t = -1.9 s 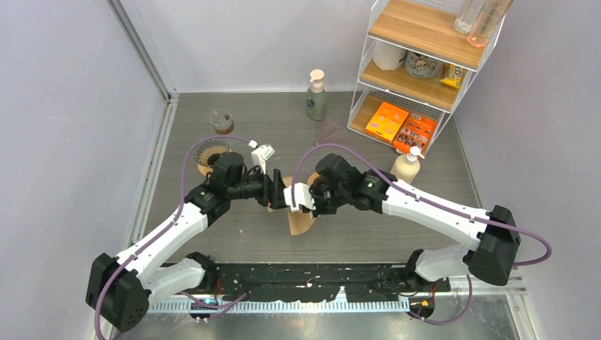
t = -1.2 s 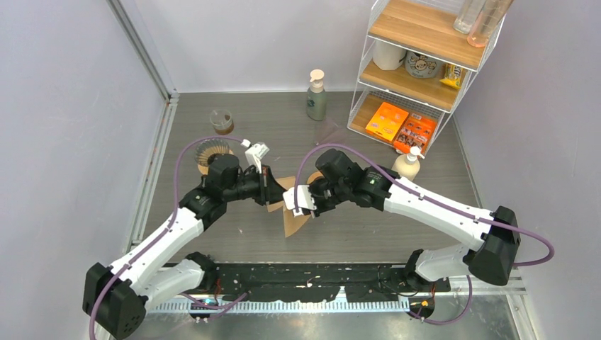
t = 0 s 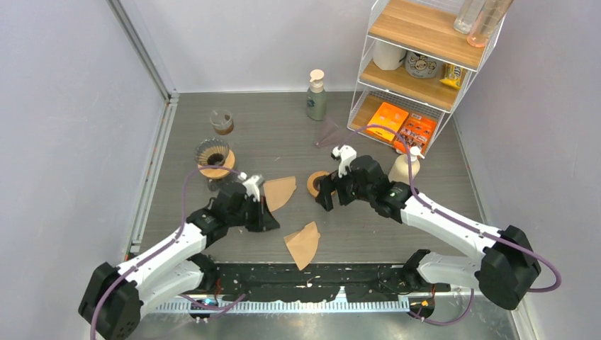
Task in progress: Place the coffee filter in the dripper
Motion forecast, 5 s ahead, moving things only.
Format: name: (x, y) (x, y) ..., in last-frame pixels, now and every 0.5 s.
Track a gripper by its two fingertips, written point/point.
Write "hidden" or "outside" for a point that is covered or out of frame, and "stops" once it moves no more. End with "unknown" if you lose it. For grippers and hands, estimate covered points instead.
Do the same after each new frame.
brown paper coffee filter: (302, 245) (303, 246) (306, 244) (307, 242) (307, 241) (306, 240) (306, 239) (306, 239) (305, 238) (304, 236) (303, 232)
robot's left gripper: (278, 224)/(279, 224) (291, 244)/(291, 244) (294, 241)/(295, 241) (294, 241)/(295, 241) (294, 240)/(294, 240) (293, 240)/(294, 240) (293, 239)/(293, 239) (293, 239)/(293, 239) (293, 239)/(293, 239) (293, 239)/(293, 239) (292, 234)/(293, 234)
robot's right gripper: (316, 199)/(337, 187) (309, 225)/(322, 222) (307, 228)/(316, 226) (311, 228)/(320, 224) (309, 220)/(319, 215) (307, 223)/(315, 219) (307, 225)/(314, 221) (310, 226)/(313, 224) (314, 222)/(320, 218) (315, 230)/(320, 228) (317, 227)/(318, 226)

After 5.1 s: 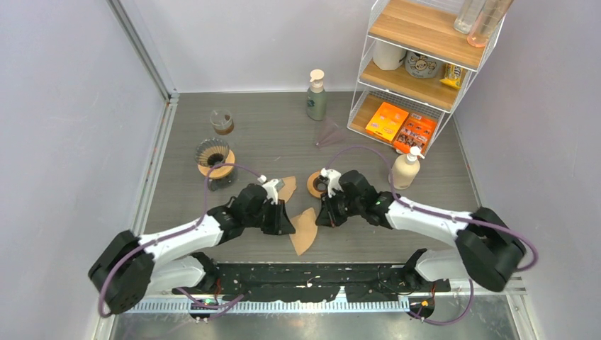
brown paper coffee filter: (303, 231) (304, 223) (305, 223) (308, 220) (310, 211) (310, 210) stops
robot's left gripper: (291, 229)/(295, 230) (280, 205)/(296, 220) (299, 222)/(302, 232) (306, 226)/(306, 227) (307, 217)/(307, 218) (307, 214)/(308, 215) (310, 214)/(310, 215) (308, 213)/(308, 213) stops
robot's right gripper: (316, 223)/(317, 223) (319, 220)/(319, 219) (319, 219)/(319, 218) (322, 211)/(333, 194) (326, 211)/(342, 194) (322, 210)/(337, 192) (316, 216)/(326, 196) (329, 201)/(348, 187) (326, 204)/(344, 188) stops

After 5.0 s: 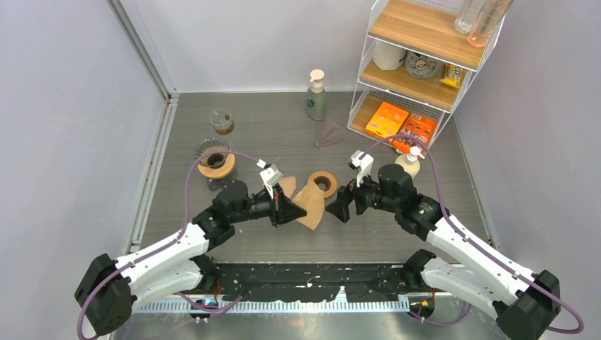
robot's right gripper: (326, 208)/(343, 191) (323, 210)/(339, 193) (325, 207)/(341, 191) (320, 212)/(333, 194) (313, 210)/(323, 192) (312, 204)/(312, 204) (316, 207)/(319, 202) (326, 203)/(342, 185) (323, 196)/(342, 180) (320, 200)/(336, 183) (320, 199)/(336, 181)

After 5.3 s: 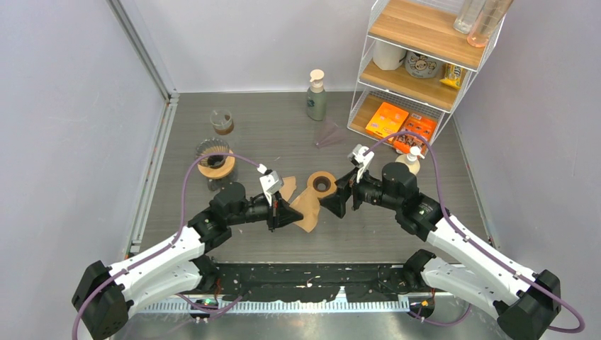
robot's right gripper: (320, 201)/(335, 183) (319, 201)/(334, 182) (318, 201)/(333, 183) (319, 200)/(334, 182) (319, 201)/(334, 183) (316, 203)/(330, 186) (311, 206)/(320, 187) (314, 211)/(322, 189) (328, 196)/(346, 178) (324, 203)/(340, 185) (323, 207)/(337, 188)

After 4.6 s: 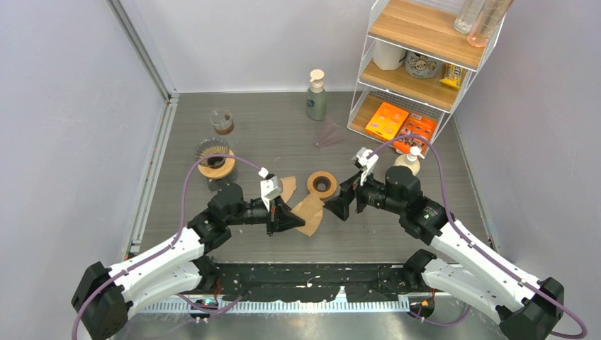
brown paper coffee filter: (309, 214) (309, 215) (310, 221) (311, 224) (309, 226) (311, 224) (310, 222) (311, 206) (322, 182) stops
robot's left gripper: (305, 221)/(305, 221) (305, 221)/(305, 221) (306, 224)/(306, 225) (307, 227)/(307, 227) (307, 228)/(307, 228) (307, 229)/(307, 229) (307, 229)/(307, 229) (296, 206)/(305, 228) (293, 179)/(315, 191) (304, 183)/(328, 196) (295, 175)/(322, 184)
robot's right gripper: (324, 203)/(340, 185) (322, 208)/(336, 189) (315, 213)/(325, 193) (311, 219)/(315, 203) (308, 227)/(308, 214) (310, 223)/(310, 214) (310, 221)/(310, 221) (313, 206)/(314, 205) (330, 183)/(331, 182) (326, 183)/(327, 183) (323, 185)/(324, 185)

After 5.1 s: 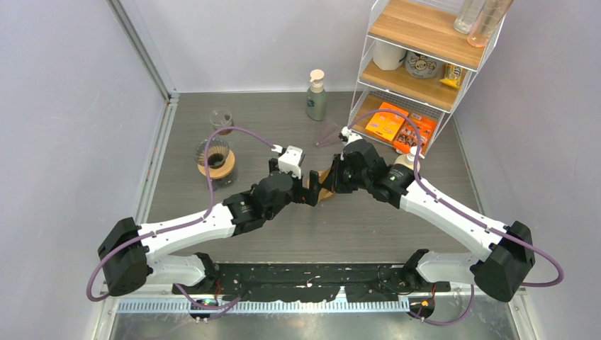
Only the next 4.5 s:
brown paper coffee filter: (322, 183) (321, 185) (320, 187) (319, 189) (319, 191) (316, 193) (295, 180) (242, 159) (217, 153) (212, 149)
robot's left gripper: (295, 175)/(321, 184) (308, 176)/(324, 184) (315, 181)/(316, 181) (310, 180)/(311, 180) (306, 186)/(307, 186) (306, 186)/(306, 186) (295, 176)/(295, 176) (229, 154)/(230, 154) (200, 156)/(200, 155) (200, 151)/(201, 151)
robot's right gripper: (323, 185)/(324, 185) (325, 187)/(326, 187) (325, 186)/(326, 186) (332, 186)/(334, 186) (333, 193)/(335, 192) (324, 195)/(336, 185) (348, 174)/(374, 164) (339, 181)/(365, 174) stops

